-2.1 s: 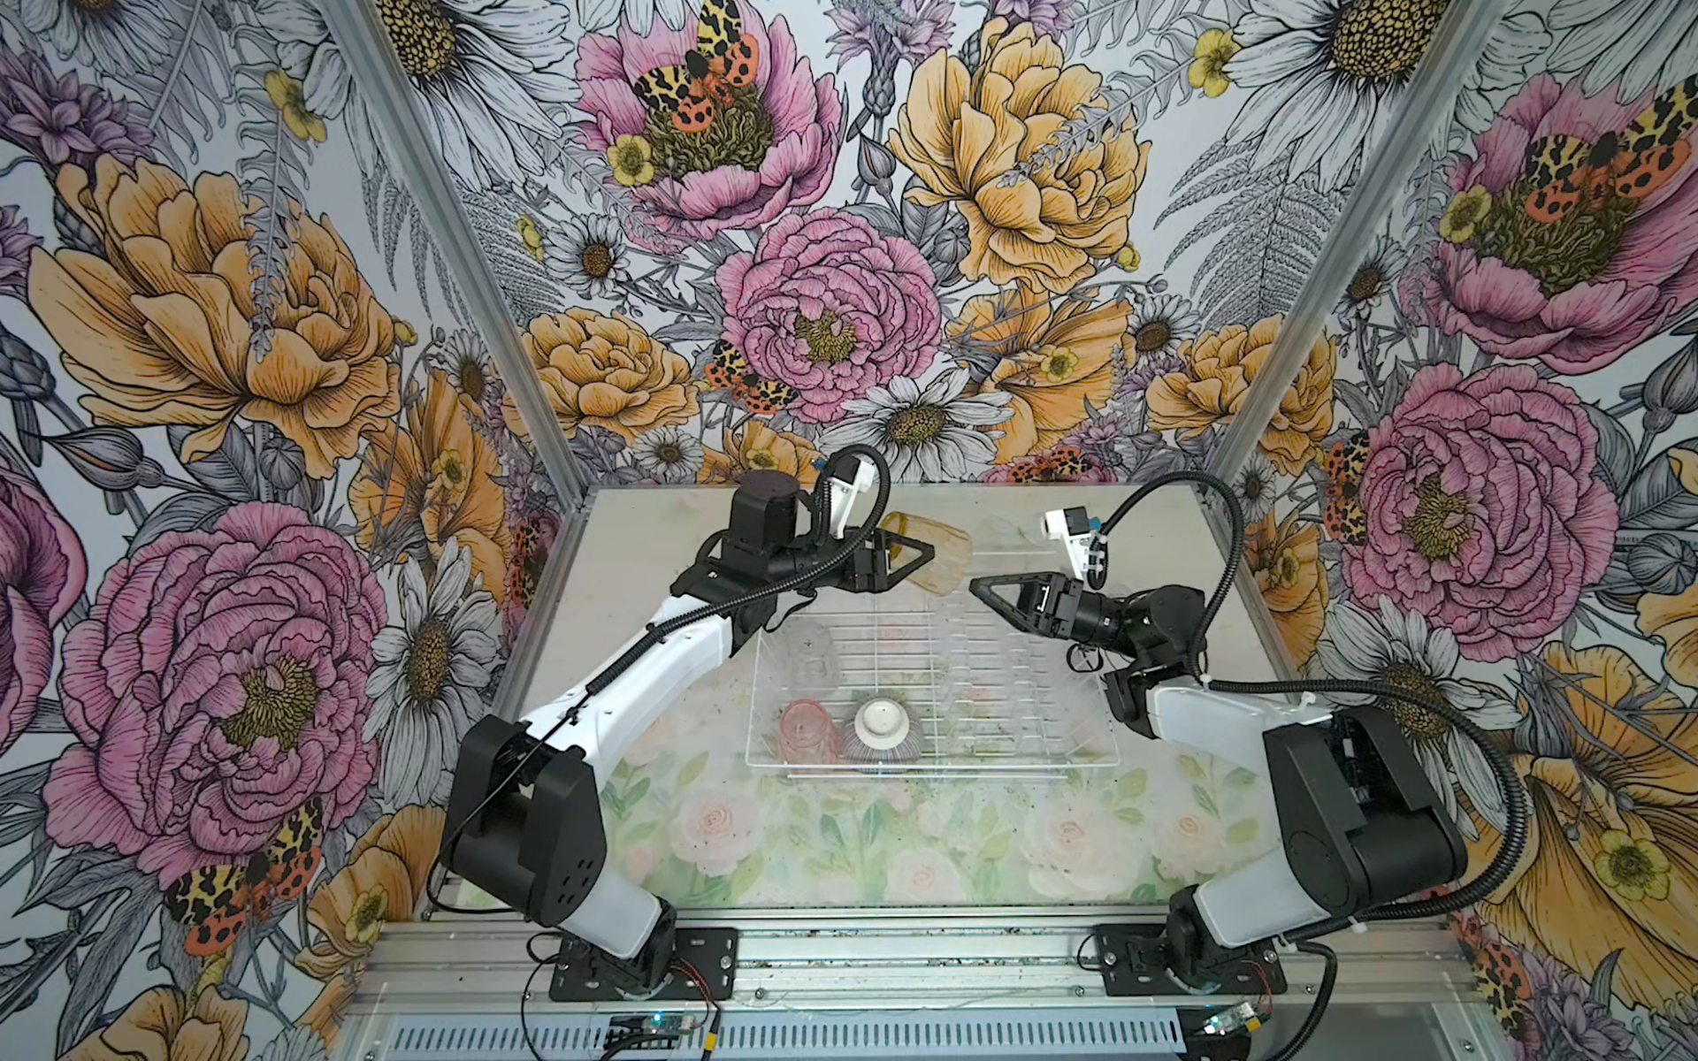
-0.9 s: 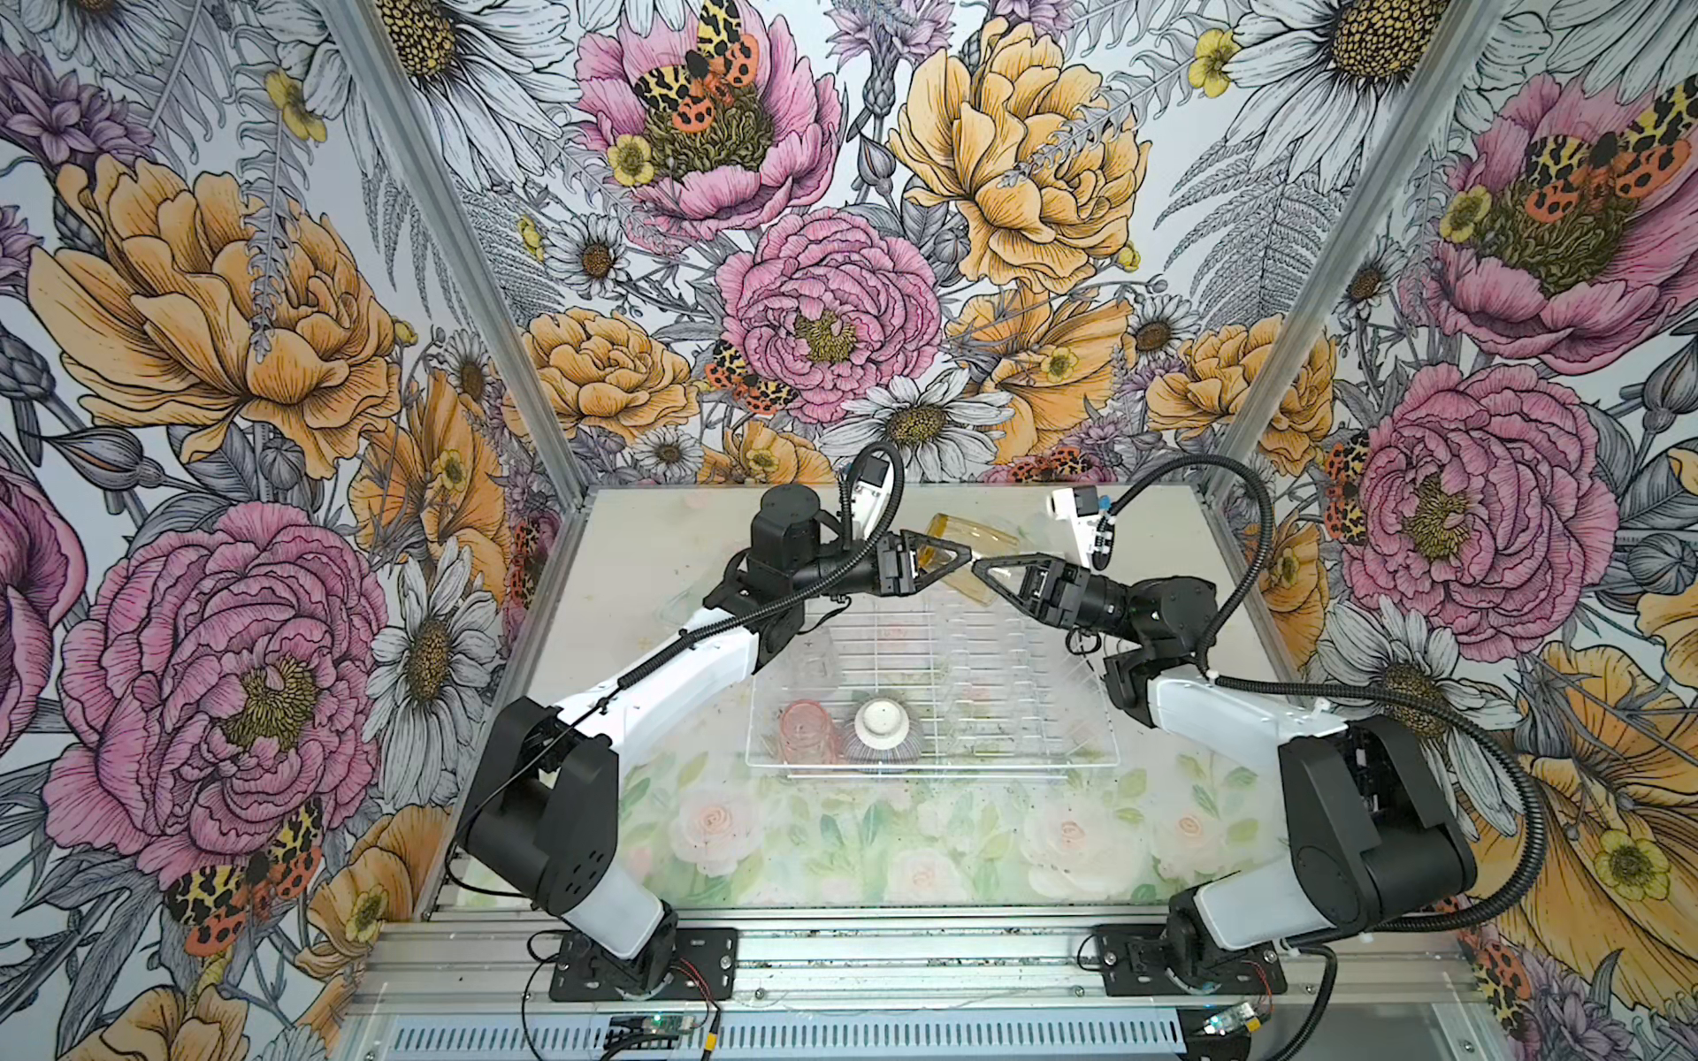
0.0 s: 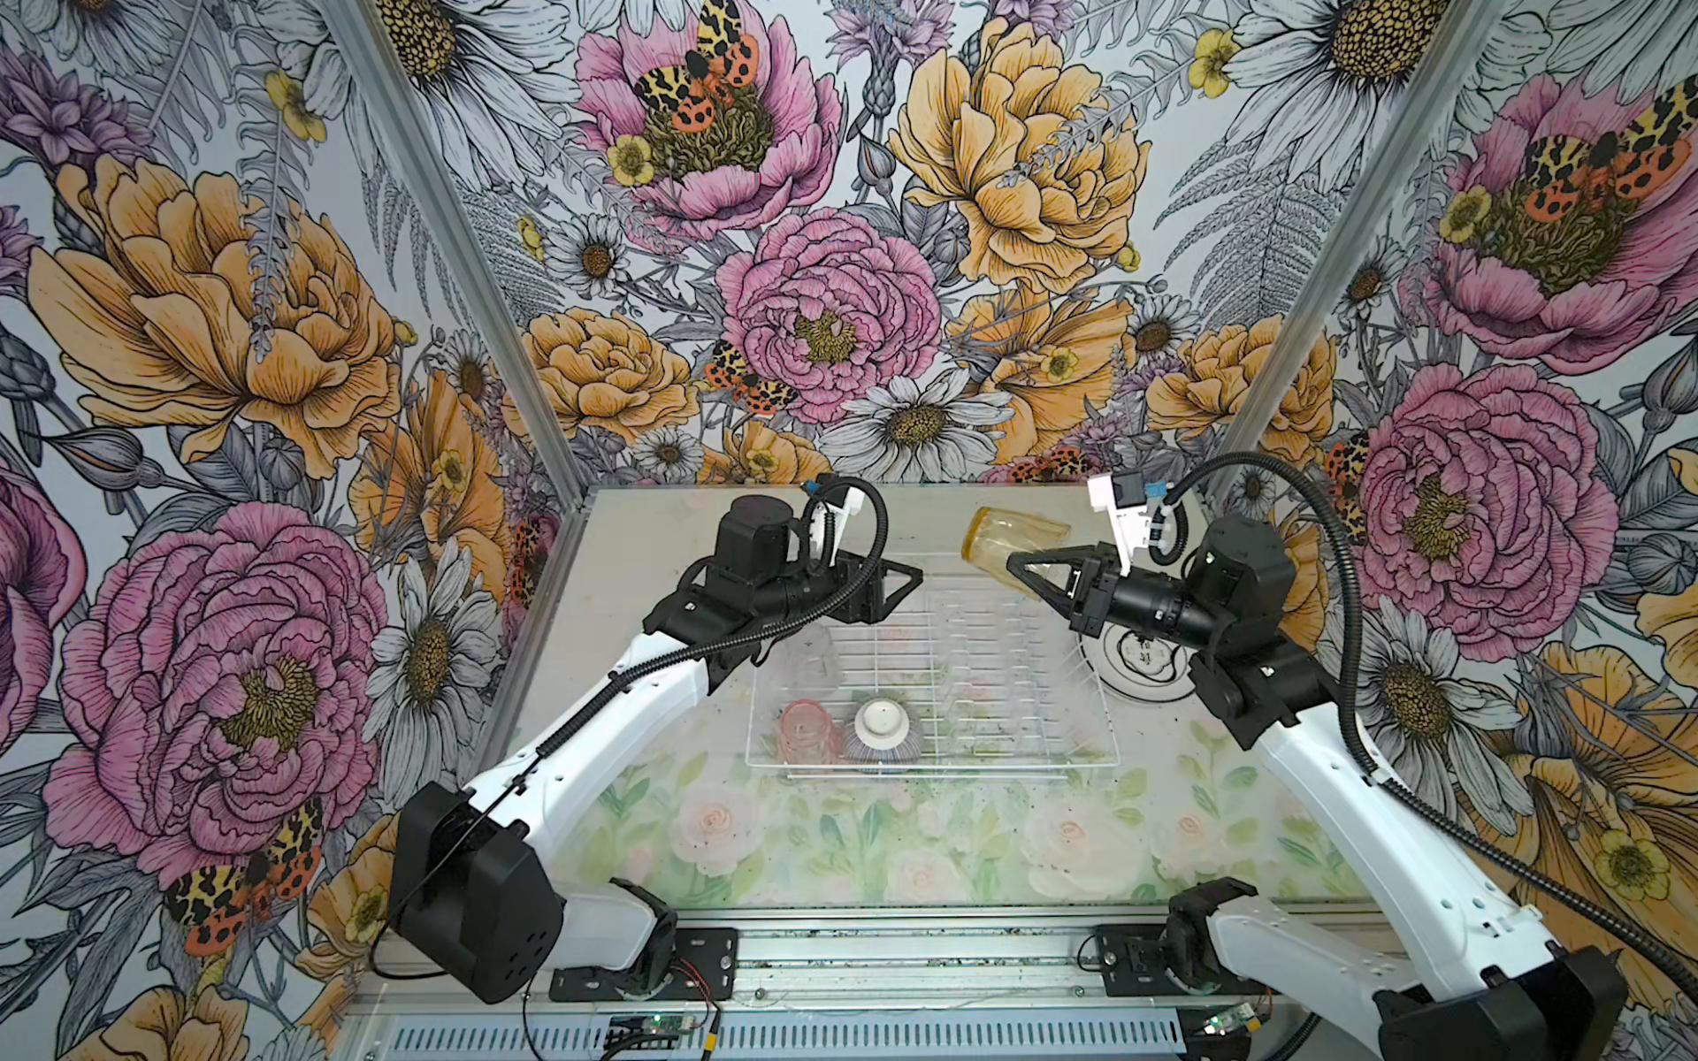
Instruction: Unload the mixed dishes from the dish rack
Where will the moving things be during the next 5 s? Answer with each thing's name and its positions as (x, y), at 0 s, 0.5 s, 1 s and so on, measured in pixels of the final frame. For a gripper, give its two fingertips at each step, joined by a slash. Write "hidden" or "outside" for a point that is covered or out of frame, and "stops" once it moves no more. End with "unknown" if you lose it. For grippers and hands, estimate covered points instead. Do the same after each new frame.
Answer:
yellow translucent cup: (1014, 546) (1017, 694) (1014, 780) hidden hidden hidden hidden (1016, 828) stops
robot's left gripper: (881, 567)/(922, 578) (801, 578)/(856, 587) (782, 587)/(843, 595) (774, 590)/(835, 597) (762, 601)/(823, 606) (765, 602)/(825, 608) (767, 602)/(829, 609) (774, 633)/(839, 645) (775, 637)/(838, 654) stops
robot's right gripper: (1009, 560)/(1010, 559) (1032, 686)/(1034, 684) (1011, 836)/(1014, 833) (1010, 859)/(1012, 856) (1000, 857)/(1002, 854) (995, 862)/(997, 859) (984, 871)/(1006, 844) (953, 801)/(981, 768) (971, 767)/(1003, 733) (984, 757)/(1019, 724) (989, 750)/(1026, 719)

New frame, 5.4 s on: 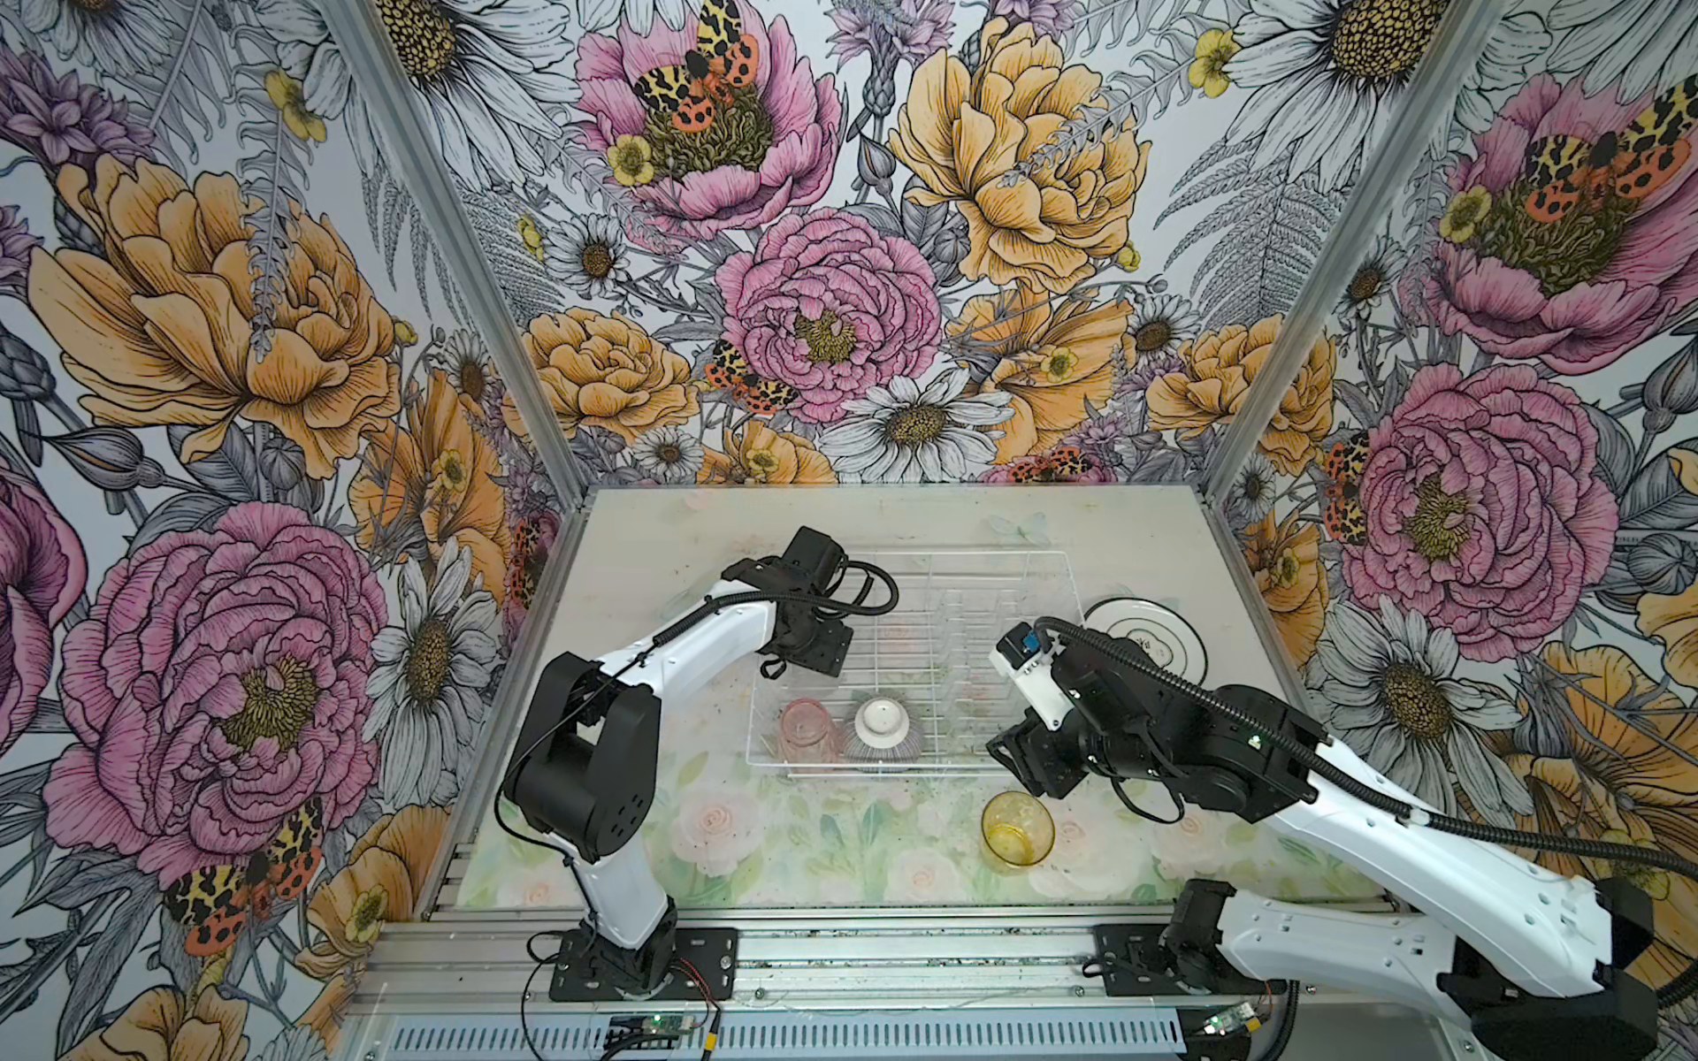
clear cup: hidden hidden hidden (823, 613) (868, 589) (922, 584) (952, 581) (963, 578) (971, 584) (969, 605) (966, 627)
robot's left gripper: (788, 645)/(837, 661) (791, 646)/(834, 659) (791, 645)/(834, 656) (805, 606)/(846, 613) (858, 592)/(885, 595) (901, 583)/(917, 588) (924, 586)/(937, 589) (939, 579)/(945, 581) (936, 585)/(949, 590) (879, 580)/(912, 588) (782, 588)/(840, 593)
robot's right gripper: (991, 747)/(1027, 716) (990, 743)/(1026, 713) (984, 717)/(1021, 694) (963, 693)/(993, 678) (947, 666)/(964, 654) (950, 637)/(962, 628) (947, 621)/(953, 614) (946, 609)/(947, 607) (949, 606)/(950, 604) (958, 612)/(959, 610) (964, 645)/(967, 644)

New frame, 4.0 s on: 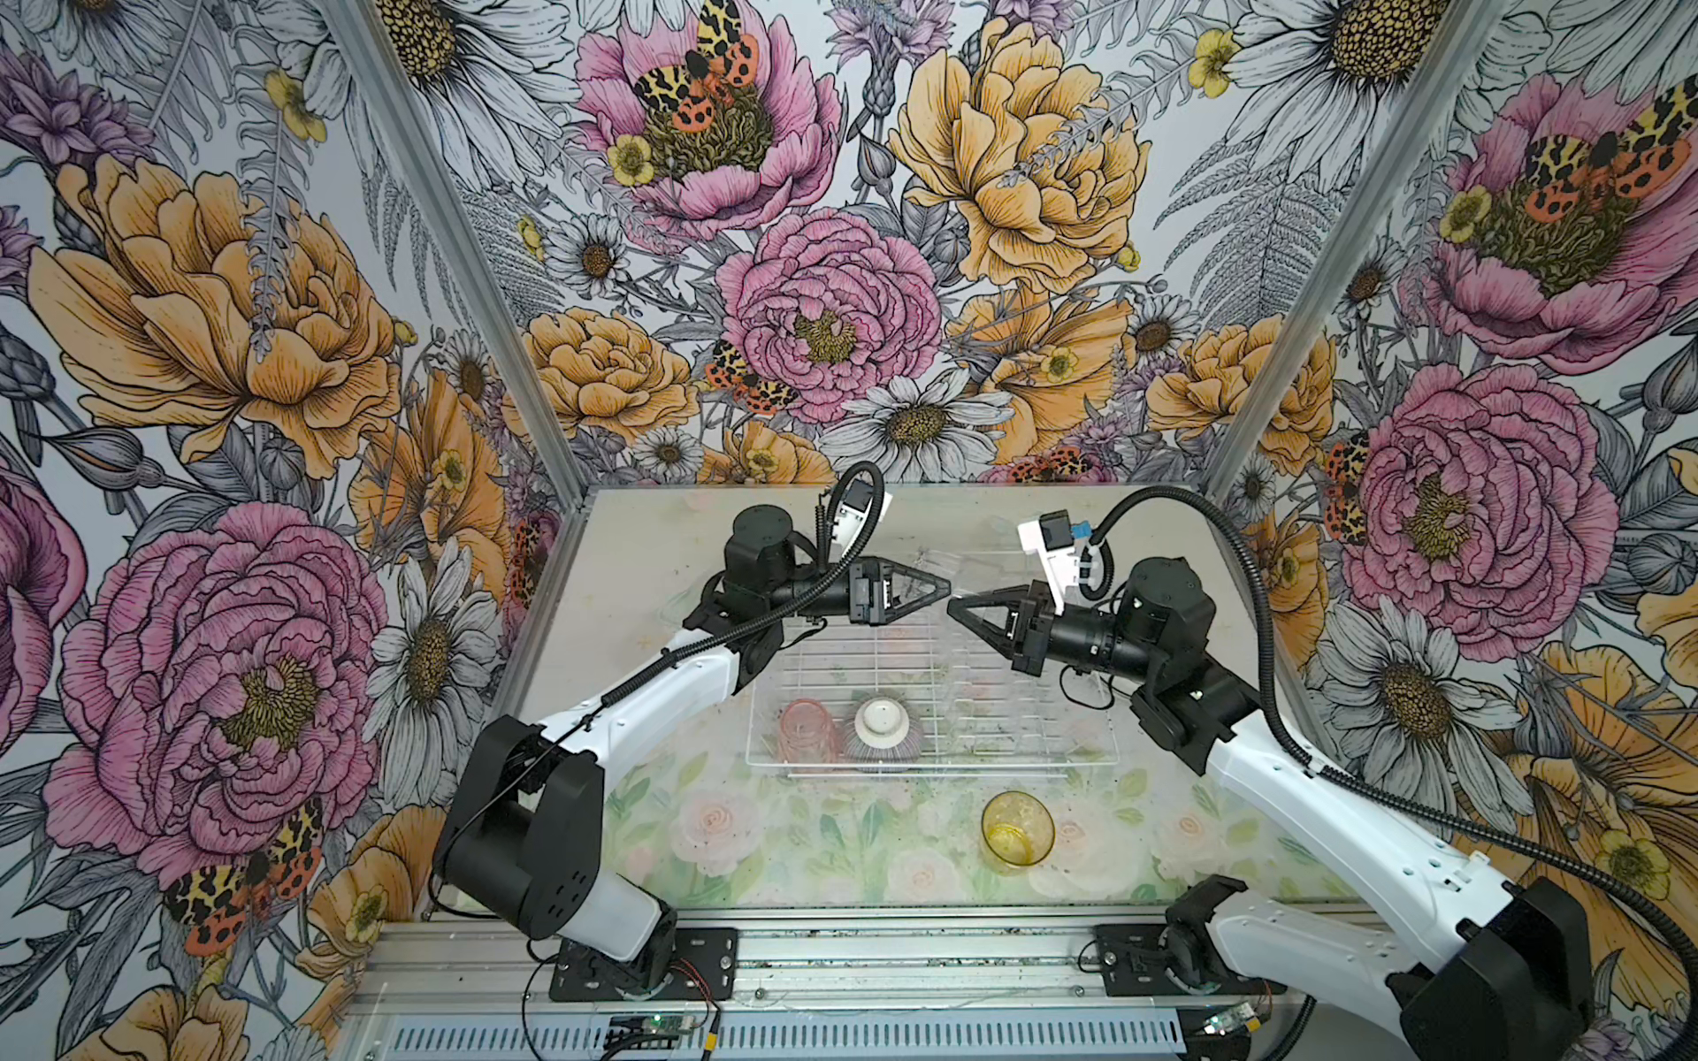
clear cup: (971, 584) (969, 605) (966, 627) (947, 710) (929, 788) hidden hidden hidden hidden hidden (937, 825)
robot's left gripper: (936, 585)/(949, 590) (879, 580)/(912, 588) (782, 588)/(840, 593) (762, 589)/(821, 594) (761, 594)/(820, 600) (757, 594)/(817, 599) (759, 598)/(818, 603) stops
robot's right gripper: (949, 606)/(950, 605) (958, 612)/(959, 611) (964, 645)/(967, 644) (958, 714)/(960, 711) (931, 834)/(933, 830) (930, 865)/(931, 861) (935, 863)/(936, 858) (932, 863)/(933, 858) (933, 864)/(934, 860) (933, 865)/(936, 853) (931, 863)/(938, 831)

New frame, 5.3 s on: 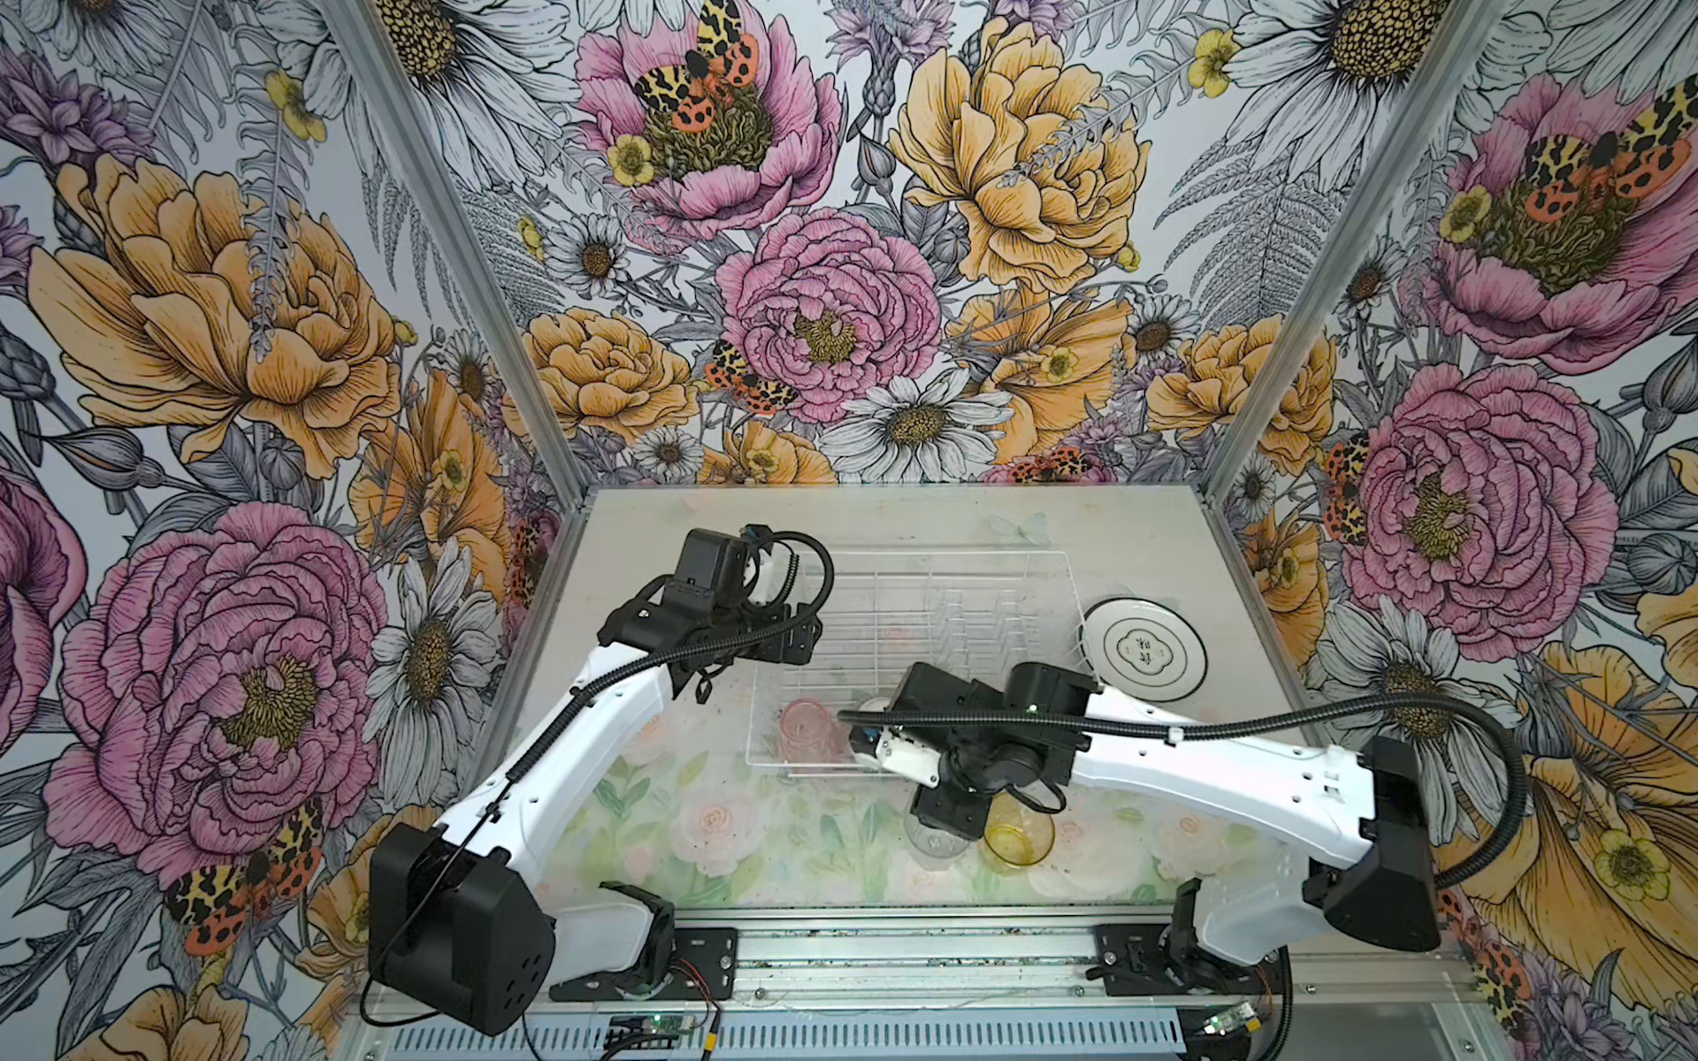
pink translucent cup: (809, 732) (809, 732) (809, 732) (809, 732) (809, 732) (809, 732) (807, 730) (803, 718) (812, 687) (834, 651) (864, 632)
robot's left gripper: (755, 622)/(820, 631) (769, 683)/(837, 703) (778, 714)/(845, 734) (776, 720)/(842, 740) (776, 721)/(837, 740) (781, 726)/(832, 742) (781, 725)/(832, 741) (773, 716)/(825, 729) (782, 688)/(833, 700) (832, 629)/(875, 640) (871, 612)/(902, 621)
robot's right gripper: (926, 818)/(938, 781) (952, 718)/(979, 676) (952, 711)/(980, 672) (961, 712)/(990, 673) (961, 712)/(990, 674) (970, 708)/(999, 671) (962, 708)/(991, 671) (940, 706)/(966, 671) (929, 715)/(951, 683) (919, 711)/(936, 685) (936, 679)/(951, 657)

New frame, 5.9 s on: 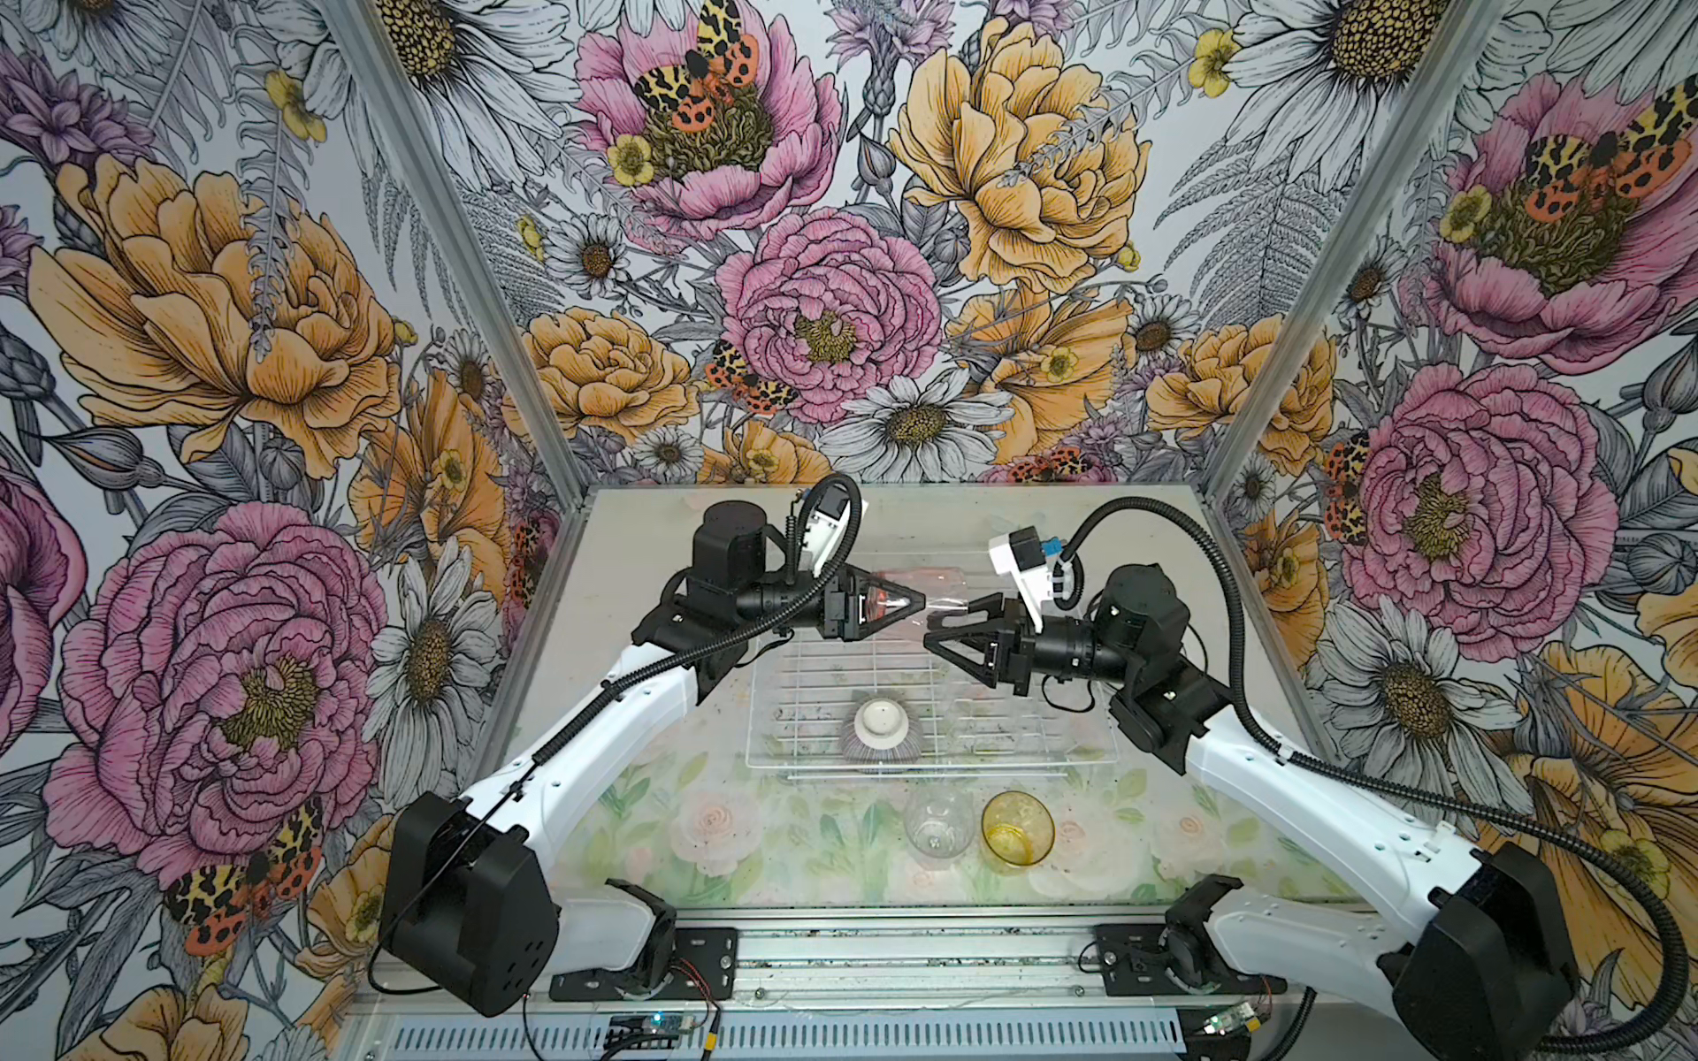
pink translucent cup: (918, 597) (934, 599) (937, 599) (915, 633) (891, 668) hidden hidden hidden hidden hidden hidden
robot's left gripper: (907, 594)/(924, 604) (925, 597)/(937, 607) (924, 599)/(937, 612) (871, 577)/(903, 593) (771, 578)/(831, 583) (756, 582)/(817, 585) stops
robot's right gripper: (925, 639)/(928, 622) (922, 627)/(922, 621) (922, 630)/(922, 627) (919, 626)/(920, 624) (871, 720)/(873, 715) (852, 836)/(853, 831) (843, 856)/(844, 851) (855, 855)/(856, 850) (859, 858)/(859, 853) stops

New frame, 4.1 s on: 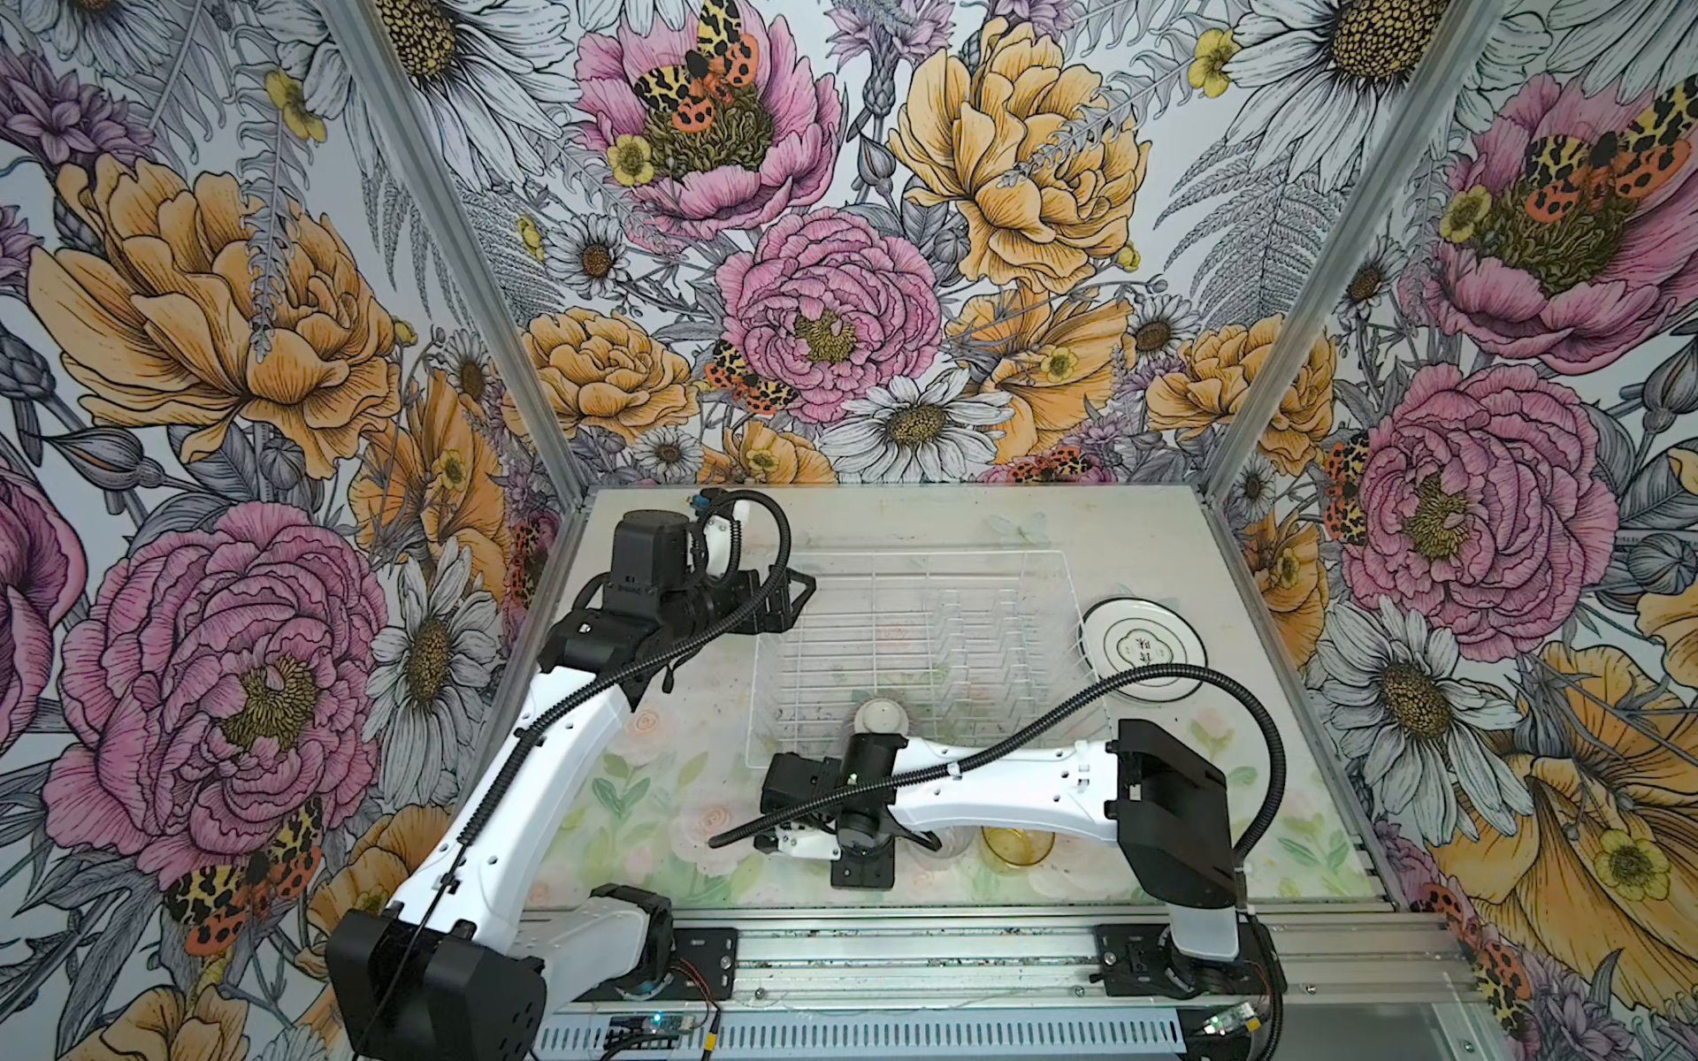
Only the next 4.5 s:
robot's left gripper: (753, 583)/(812, 585) (754, 585)/(814, 586) (756, 585)/(815, 587) (756, 586)/(815, 587) (757, 586)/(815, 587) (757, 591)/(814, 592) (811, 655)/(868, 676) (853, 690)/(904, 721) (863, 699)/(906, 728) (861, 706)/(902, 734)
robot's right gripper: (861, 860)/(862, 855) (867, 863)/(867, 858) (868, 863)/(868, 858) (870, 863)/(870, 843) (866, 857)/(866, 832) (873, 782)/(878, 756) (962, 665)/(983, 645) (992, 638)/(1015, 626) stops

